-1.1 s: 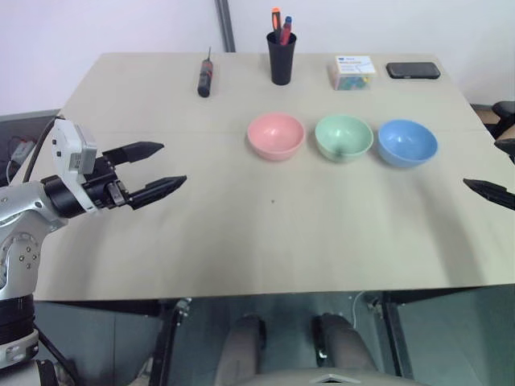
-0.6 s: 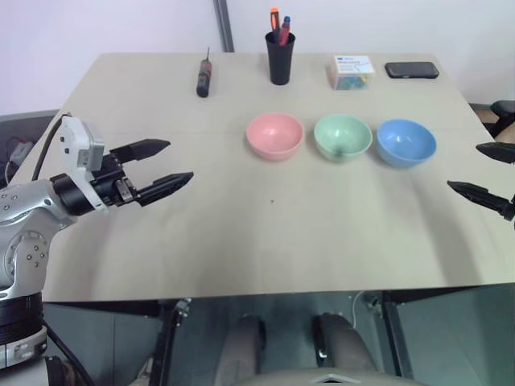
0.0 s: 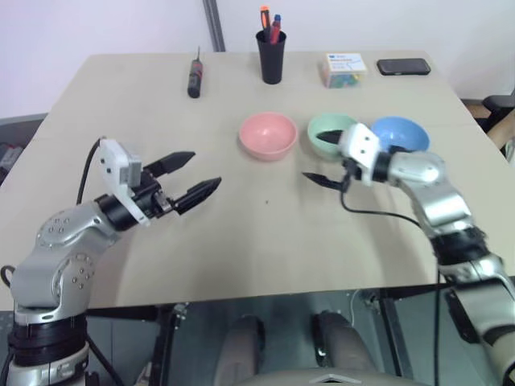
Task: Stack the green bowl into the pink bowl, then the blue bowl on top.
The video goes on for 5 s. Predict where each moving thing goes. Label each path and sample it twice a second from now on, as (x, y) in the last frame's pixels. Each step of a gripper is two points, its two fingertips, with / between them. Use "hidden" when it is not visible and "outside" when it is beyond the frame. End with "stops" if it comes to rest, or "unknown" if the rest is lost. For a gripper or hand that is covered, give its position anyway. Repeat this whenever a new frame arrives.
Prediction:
pink bowl: (268, 136) (282, 135) (280, 135) (282, 139) (287, 149) (282, 164) (277, 180) stops
green bowl: (336, 136) (350, 138) (348, 137) (348, 137) (347, 137) (346, 136) (344, 136) (350, 135) (328, 144) (286, 165) (278, 176)
blue bowl: (399, 140) (413, 144) (412, 142) (412, 142) (412, 142) (410, 142) (408, 142) (414, 143) stops
left gripper: (196, 153)/(221, 179) (213, 139)/(237, 166) (253, 138)/(260, 165) (267, 151)/(271, 168) (271, 164)/(276, 174) (258, 167)/(269, 189) (245, 170)/(262, 204) (227, 171)/(249, 207) (210, 168)/(237, 200) (204, 168)/(230, 197) (222, 163)/(246, 197)
right gripper: (315, 136)/(302, 173) (333, 143)/(314, 178) (388, 162)/(358, 192) (400, 166)/(366, 196) (396, 162)/(363, 193) (377, 152)/(350, 184) (357, 142)/(338, 174) (345, 147)/(334, 166) (320, 166)/(313, 174) (290, 172)/(281, 192) (338, 148)/(324, 176)

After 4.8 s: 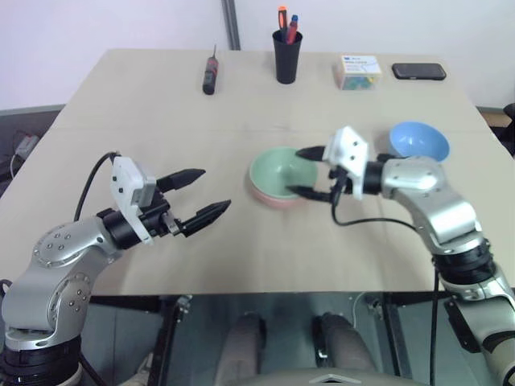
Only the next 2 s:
pink bowl: (282, 183) (271, 187) (274, 187) stops
green bowl: (283, 175) (271, 179) (274, 181) stops
blue bowl: (418, 145) (405, 141) (414, 132) (291, 140) (279, 171)
left gripper: (205, 170)/(231, 201) (248, 153)/(269, 191) (247, 155)/(269, 193) (204, 172)/(229, 205) (192, 168)/(219, 199)
right gripper: (295, 153)/(285, 187) (402, 140)/(384, 159) (390, 144)/(384, 149) (282, 162)/(274, 173) (284, 152)/(272, 186)

